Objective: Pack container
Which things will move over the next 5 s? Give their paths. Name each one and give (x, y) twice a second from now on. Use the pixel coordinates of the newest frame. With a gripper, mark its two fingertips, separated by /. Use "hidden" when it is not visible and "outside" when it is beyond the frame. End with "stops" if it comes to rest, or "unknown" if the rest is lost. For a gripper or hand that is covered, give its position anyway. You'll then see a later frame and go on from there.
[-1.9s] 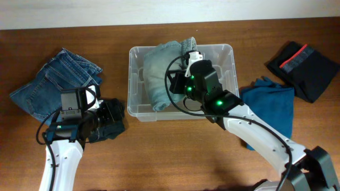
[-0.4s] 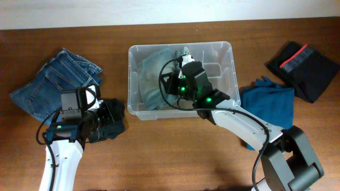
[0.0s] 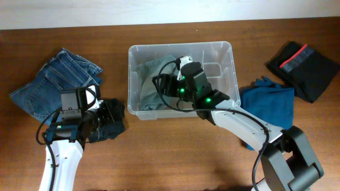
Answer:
right gripper: (175, 76)/(176, 83) (177, 81)/(178, 92) (183, 77)/(186, 94) (186, 74)/(191, 91) (176, 83)/(184, 99) (171, 86)/(180, 101) (174, 80)/(183, 95) (177, 74)/(185, 89) (168, 84)/(176, 99) (162, 88)/(171, 103) (162, 79)/(172, 93)

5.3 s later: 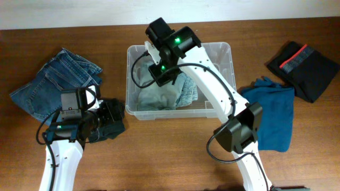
right gripper: (164, 70)/(174, 84) (164, 85)/(174, 99) (164, 76)/(174, 91) (164, 79)/(173, 93) (162, 82)/(171, 96) (164, 78)/(174, 92) (169, 71)/(178, 85) (210, 78)/(216, 93) (252, 84)/(253, 101) (283, 90)/(281, 108) (277, 98)/(274, 115)

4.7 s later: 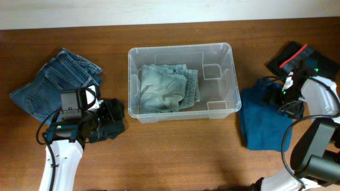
teal folded garment: (267, 114) (267, 114) (267, 114) (266, 117) (265, 120) (279, 94) (245, 57) (220, 66) (205, 76) (208, 80) (209, 83)
right gripper: (280, 92)/(277, 109) (275, 101)/(271, 119) (274, 105)/(271, 118) (274, 107)/(272, 117) (274, 110)/(273, 116) (293, 77)/(292, 83) (260, 49)/(260, 56) (232, 54)/(232, 61) (210, 62)/(211, 68) (208, 66)/(210, 73) (208, 67)/(211, 78)

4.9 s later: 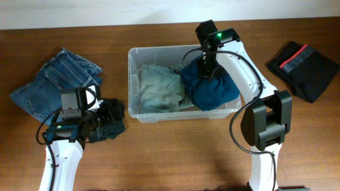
teal folded garment: (209, 83) (209, 84) (208, 85) (207, 85) (206, 85) (206, 85) (206, 86) (206, 87) stops
right gripper: (208, 68)/(211, 79) (209, 61)/(213, 75) (210, 66)/(214, 81) (210, 76)/(214, 92) (211, 80)/(214, 96) (212, 67)/(216, 83) (213, 56)/(217, 72) (213, 61)/(216, 76) (214, 65)/(216, 81) (214, 64)/(218, 80) (205, 89)/(210, 103)

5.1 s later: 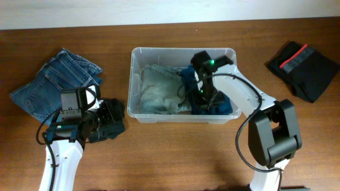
teal folded garment: (207, 90) (207, 90) (207, 90) (207, 90) (208, 90) (208, 90) (208, 90) (208, 88) (208, 84) (207, 81) (207, 81)
right gripper: (203, 94)/(208, 109) (212, 91)/(215, 106) (212, 71)/(216, 86) (209, 80)/(213, 94) (217, 64)/(221, 79) (212, 73)/(217, 87) (203, 90)/(208, 103) (201, 95)/(206, 107) (200, 97)/(205, 109) (199, 99)/(204, 110) (259, 73)/(260, 86)

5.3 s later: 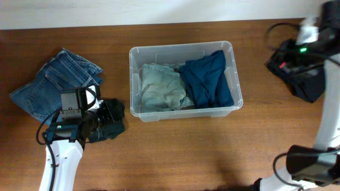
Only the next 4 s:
black garment with red-trimmed waistband: (304, 71) (304, 71) (304, 71) (303, 72) (301, 76) (296, 87) (292, 92) (291, 88) (292, 85)
right gripper: (295, 57)/(294, 72) (312, 50)/(307, 65) (313, 48)/(307, 62) (309, 52)/(304, 65) (303, 60)/(299, 71) (298, 69)/(295, 77) (294, 72)/(291, 78) (293, 66)/(291, 72) (296, 61)/(294, 66)

